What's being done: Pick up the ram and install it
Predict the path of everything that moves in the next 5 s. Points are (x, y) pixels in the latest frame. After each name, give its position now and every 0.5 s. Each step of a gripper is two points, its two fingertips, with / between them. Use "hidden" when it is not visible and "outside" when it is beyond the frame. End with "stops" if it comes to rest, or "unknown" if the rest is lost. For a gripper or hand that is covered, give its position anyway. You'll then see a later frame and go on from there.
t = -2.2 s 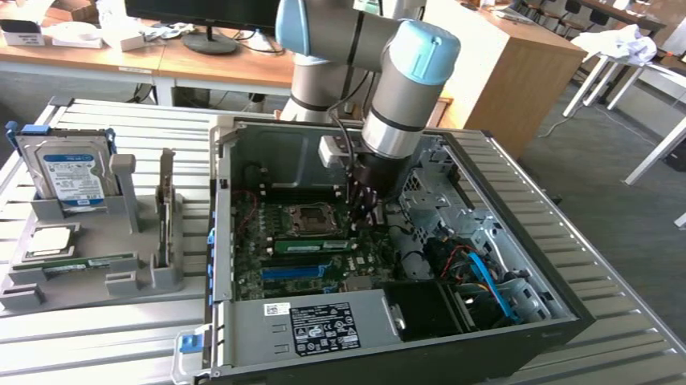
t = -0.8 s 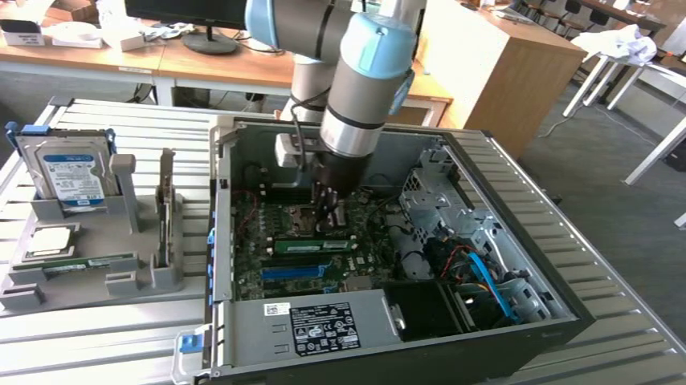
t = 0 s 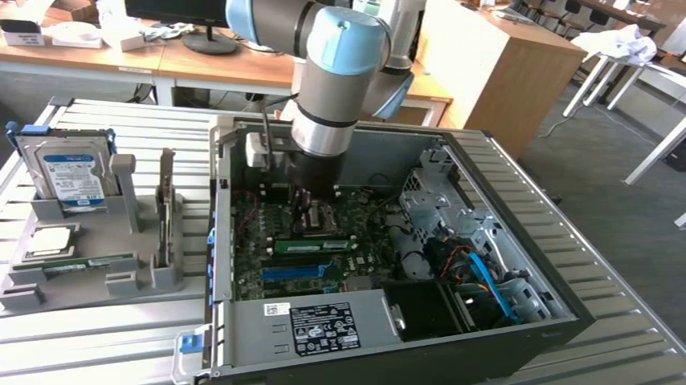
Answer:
gripper: (295, 238)/(295, 238) (294, 238)/(294, 238) (293, 240)/(293, 240) (292, 242)/(292, 242) (292, 243)/(292, 243) (293, 238)/(293, 238) (299, 236)/(299, 236) (311, 235)/(311, 235) (324, 234)/(324, 234) (334, 233)/(334, 233) (339, 229)/(339, 229)

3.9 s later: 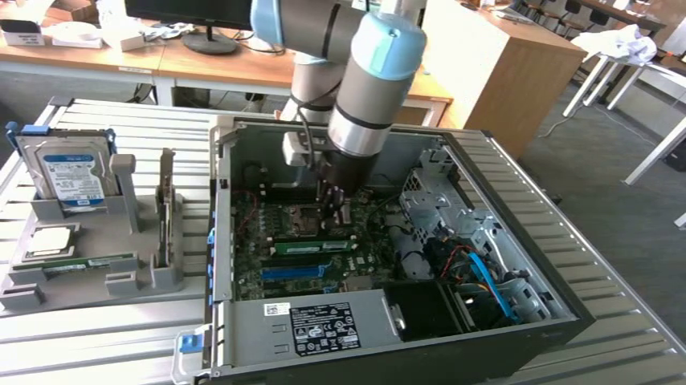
gripper: (321, 234)/(321, 235) (332, 233)/(332, 233) (338, 230)/(338, 230) (343, 225)/(343, 225) (348, 221)/(348, 221) (352, 216)/(352, 216) (355, 211)/(355, 211) (358, 206)/(358, 207) (361, 206)/(361, 206) (364, 214)/(364, 214) (367, 211)/(367, 211)

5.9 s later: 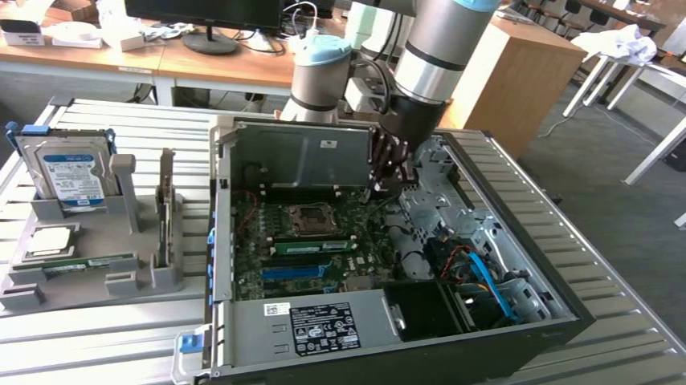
green RAM stick: (312, 248) (109, 279) (69, 286) stops

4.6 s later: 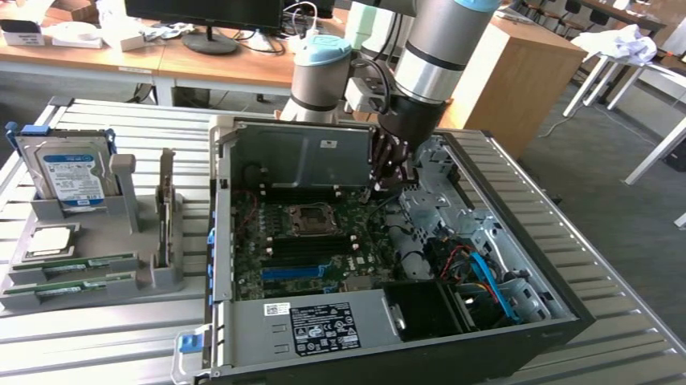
gripper: (372, 199)/(372, 199) (374, 193)/(374, 193) (376, 189)/(376, 189) (375, 188)/(375, 188) (371, 187)/(371, 187) (363, 184)/(363, 185) (353, 180)/(353, 180) (338, 174)/(338, 174) (323, 166)/(323, 166) (310, 159)/(310, 159) (302, 154)/(301, 154)

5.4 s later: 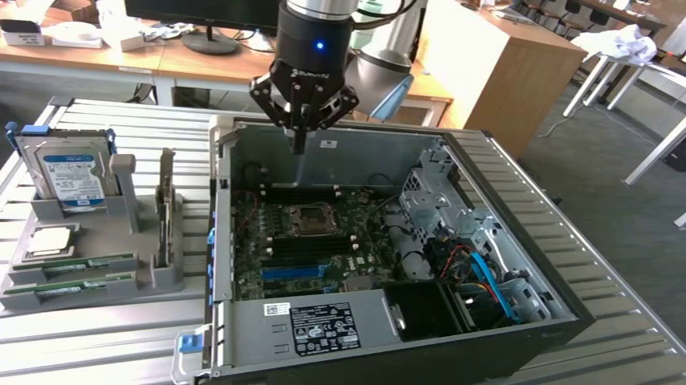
gripper: (297, 151)/(297, 151) (295, 149)/(294, 149) (295, 149)/(294, 149) (295, 149)/(294, 149) (295, 149)/(294, 149) (291, 149)/(291, 149) (285, 149)/(285, 149) (278, 149)/(278, 149) (274, 149)/(274, 149) (270, 148)/(270, 148) (265, 148)/(265, 148)

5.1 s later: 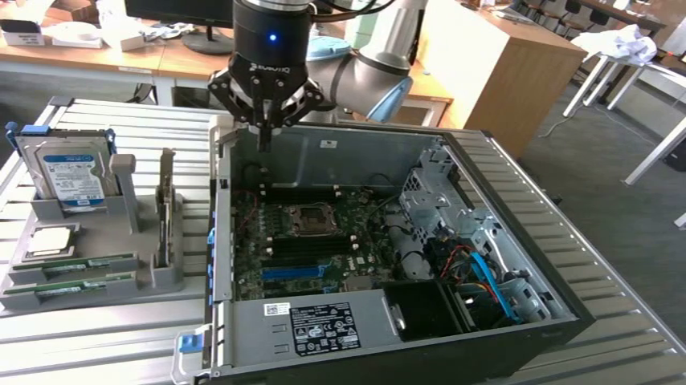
gripper: (264, 148)/(264, 148) (257, 148)/(257, 148) (250, 148)/(250, 148) (244, 147)/(244, 147) (237, 147)/(237, 147) (231, 147)/(230, 147) (225, 146)/(224, 146) (218, 146)/(217, 146) (209, 146)/(209, 146) (201, 145)/(201, 145) (192, 145)/(192, 145)

